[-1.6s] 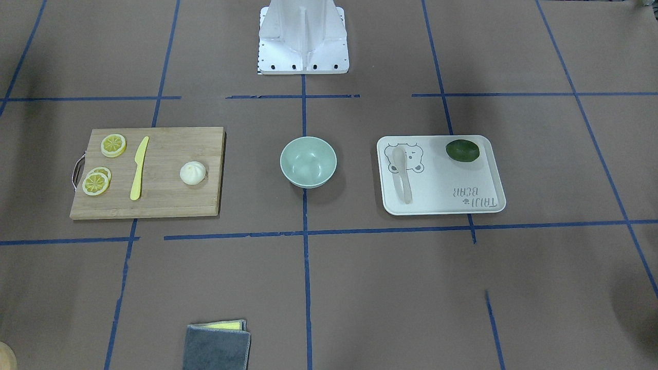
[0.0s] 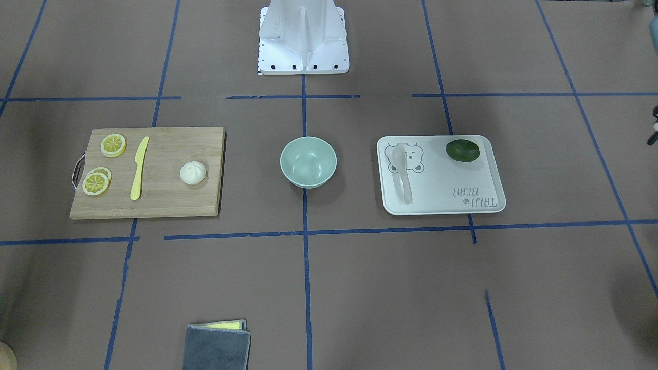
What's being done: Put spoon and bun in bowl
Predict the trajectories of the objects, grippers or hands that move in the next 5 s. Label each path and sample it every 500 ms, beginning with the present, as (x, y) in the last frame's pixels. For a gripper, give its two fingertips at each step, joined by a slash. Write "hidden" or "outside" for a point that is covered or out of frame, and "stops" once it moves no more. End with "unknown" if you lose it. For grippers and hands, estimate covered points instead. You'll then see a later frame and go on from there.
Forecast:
white spoon: (402, 173) (402, 173) (402, 173) (402, 173) (402, 173) (402, 173) (402, 173) (389, 170) (373, 166) (357, 163) (339, 167)
robot's left gripper: outside/(655, 145) (589, 189)/(544, 164) (499, 186)/(459, 173) (435, 180)/(407, 178) (423, 185)/(398, 185) (412, 187)/(403, 187) (409, 186)/(401, 186) (407, 185)/(401, 185) (400, 178)/(393, 178) (359, 171)/(353, 172) (325, 172)/(319, 175)

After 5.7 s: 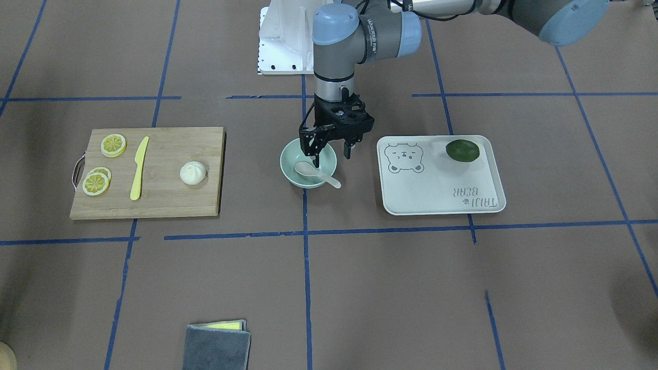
white round bun: (192, 173) (192, 173) (192, 173) (192, 173) (192, 173) (192, 173) (195, 172) (234, 168) (273, 163) (288, 164) (296, 166)
robot's left gripper: (343, 162)/(317, 170) (415, 163)/(373, 159) (590, 182)/(543, 167) outside outside stops
robot's right gripper: outside outside (64, 143)/(18, 158) (140, 144)/(96, 151) (180, 160)/(141, 167) (203, 170)/(168, 176) (199, 176)/(181, 179) (210, 176)/(206, 176) (268, 166)/(264, 166) (304, 165)/(298, 164) (305, 164)/(267, 165)

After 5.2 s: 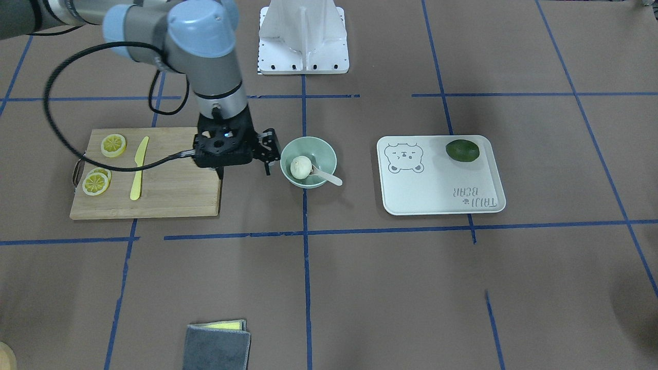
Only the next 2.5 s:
robot's right gripper: (266, 175)/(223, 178) (92, 199)/(38, 216) outside outside outside outside

